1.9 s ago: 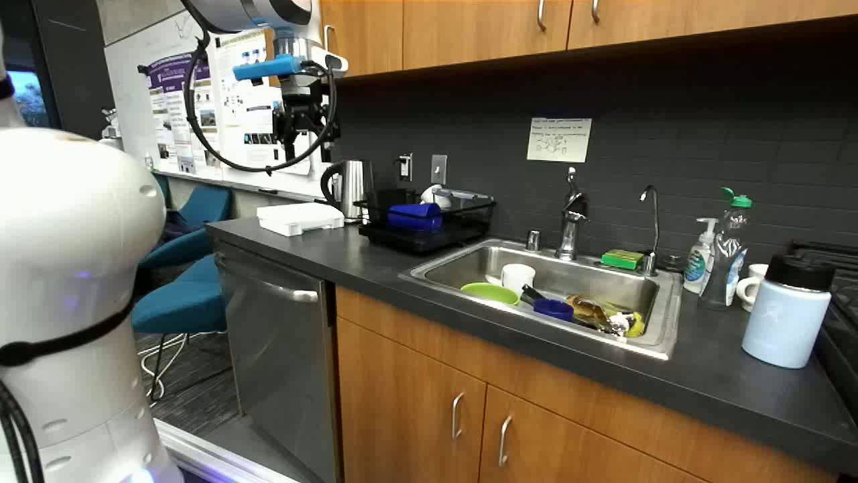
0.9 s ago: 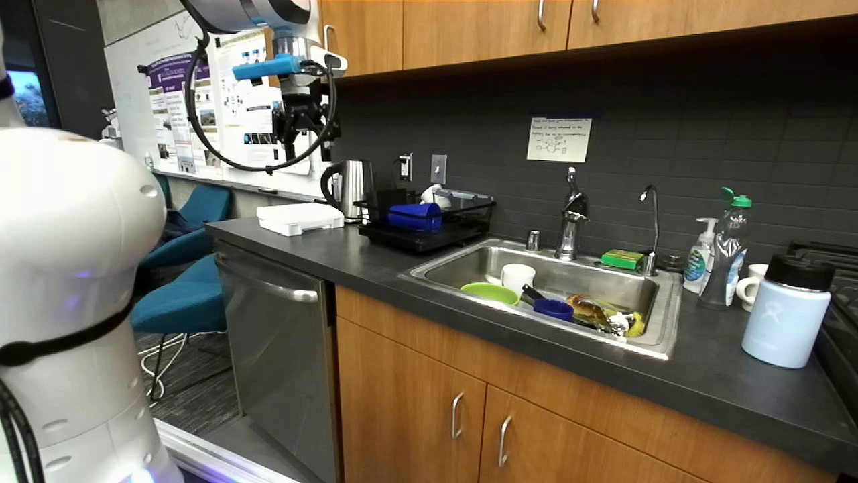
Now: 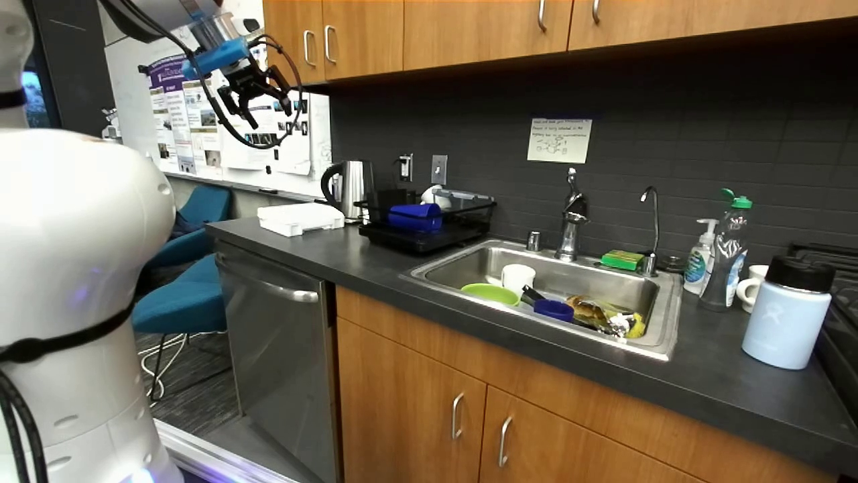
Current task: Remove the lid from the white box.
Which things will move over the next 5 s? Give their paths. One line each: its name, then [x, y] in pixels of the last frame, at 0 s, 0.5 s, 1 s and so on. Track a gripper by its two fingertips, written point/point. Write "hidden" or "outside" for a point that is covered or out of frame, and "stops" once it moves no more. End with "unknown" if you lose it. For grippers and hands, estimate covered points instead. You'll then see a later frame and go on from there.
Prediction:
gripper: [290, 119]/[259, 131] [270, 132]/[242, 144] [253, 144]/[227, 157] [257, 143]/[233, 150] [264, 144]/[243, 146] [282, 154]/[263, 153] [304, 172]/[286, 174] [313, 180]/[295, 182] [317, 188]/[298, 189] [318, 191]/[299, 188] [308, 196]/[289, 193]

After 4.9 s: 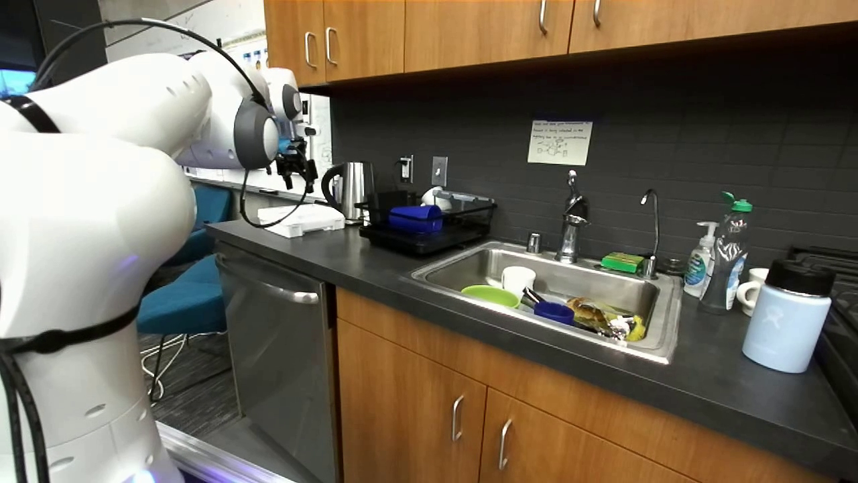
gripper: [309, 193]/[290, 190] [305, 203]/[286, 201] [308, 200]/[290, 198] [307, 194]/[290, 191] [312, 201]/[295, 199] [319, 206]/[303, 204] [319, 211]/[303, 209] [323, 211]/[308, 208] stops

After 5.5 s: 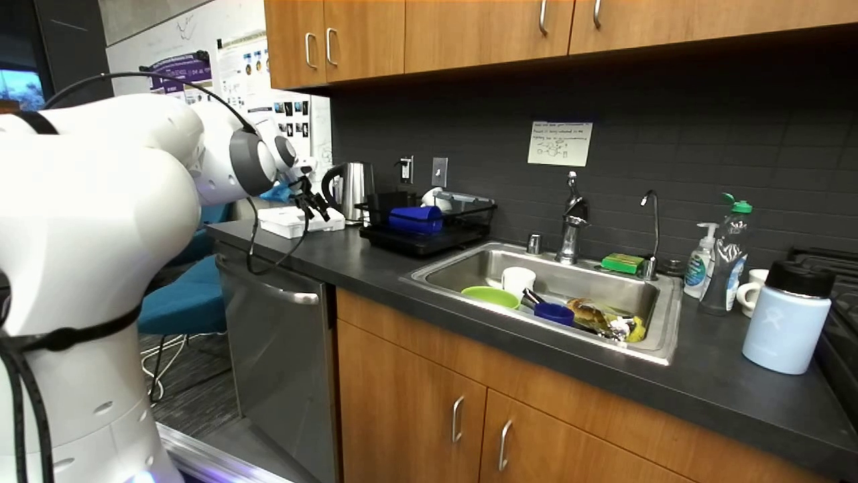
white box lid: [300, 215] [300, 215] [300, 215] [300, 215] [301, 215] [302, 215] [303, 215] [301, 213] [300, 212] [297, 206] [294, 198]
gripper: [327, 219]/[313, 217] [326, 221]/[311, 217] [327, 223]/[313, 218] [324, 225]/[309, 219] [321, 225]/[307, 220] [317, 223]/[310, 220] [317, 225]/[314, 223] [317, 224]/[313, 222] [316, 221]/[312, 220] [314, 219]/[310, 218] [308, 202]/[304, 201]

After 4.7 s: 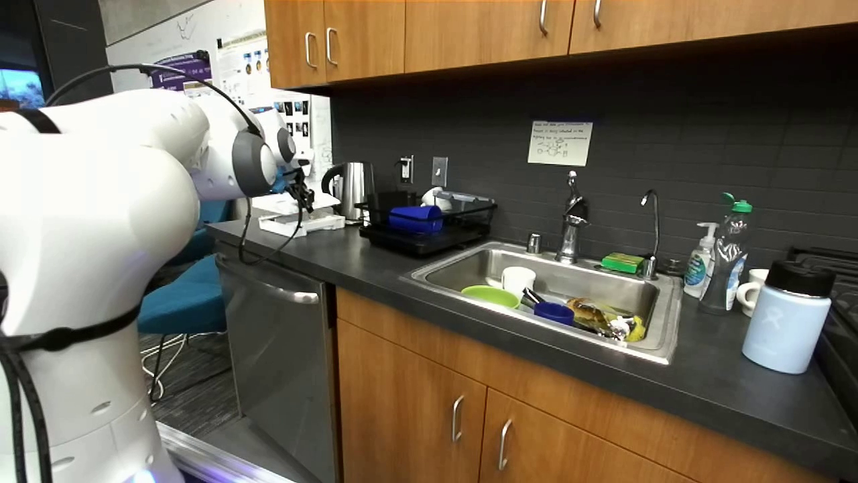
white box lid: [295, 201] [292, 196] [295, 194] [302, 192] [320, 186] [327, 187] [323, 192] [317, 197] [311, 203] [314, 214] [317, 224]
gripper: [310, 211]/[307, 209] [308, 201]/[304, 200] [313, 202]/[309, 201] [319, 203]/[315, 202] [334, 193]/[331, 192] [343, 194]/[340, 194] [327, 195]/[324, 194] [319, 194]/[316, 194] [322, 201]/[319, 202] [332, 221]/[329, 221] [340, 238]/[337, 238]

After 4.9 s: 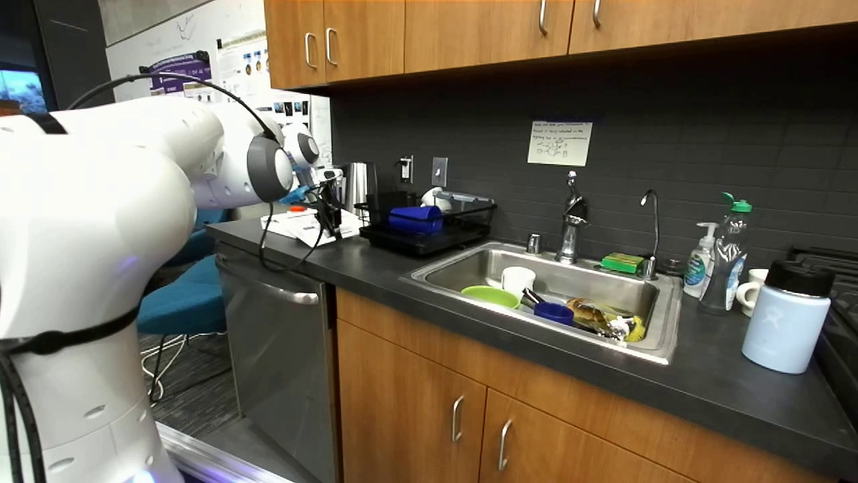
gripper: [339, 238]/[336, 239] [343, 234]/[340, 234] [346, 231]/[343, 230] [348, 228]/[345, 228] [348, 229]/[344, 229] [348, 231]/[344, 231] [350, 237]/[346, 237] [354, 239]/[349, 239] [357, 238]/[348, 238] [350, 224]/[336, 223] [343, 204]/[325, 202]

